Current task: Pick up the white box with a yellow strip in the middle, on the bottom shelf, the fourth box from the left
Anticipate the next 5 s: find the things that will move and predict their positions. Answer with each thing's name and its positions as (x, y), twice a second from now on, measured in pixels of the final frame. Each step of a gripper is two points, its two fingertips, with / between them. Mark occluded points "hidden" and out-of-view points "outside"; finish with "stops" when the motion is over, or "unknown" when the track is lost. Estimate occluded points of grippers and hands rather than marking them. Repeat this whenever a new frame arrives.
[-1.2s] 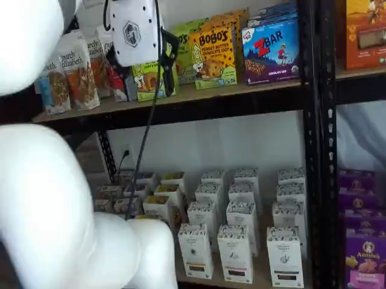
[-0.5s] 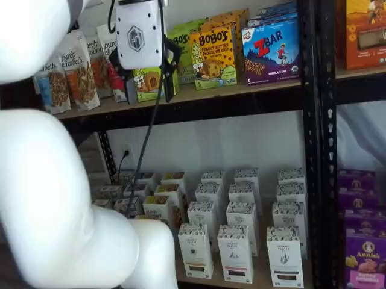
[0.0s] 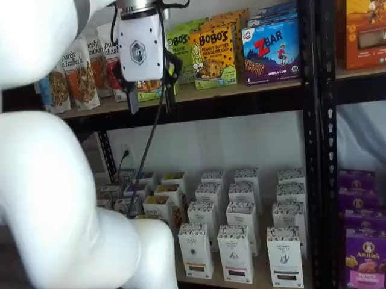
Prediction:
gripper: (136, 106)/(169, 104) (138, 120)/(170, 118) (139, 136)/(170, 134) (139, 154)/(168, 153) (145, 169)/(173, 168) (148, 180)/(174, 180) (148, 193)/(173, 193) (151, 205)/(175, 206) (154, 212)/(177, 212) (160, 213)/(182, 214) (168, 215)/(189, 216)

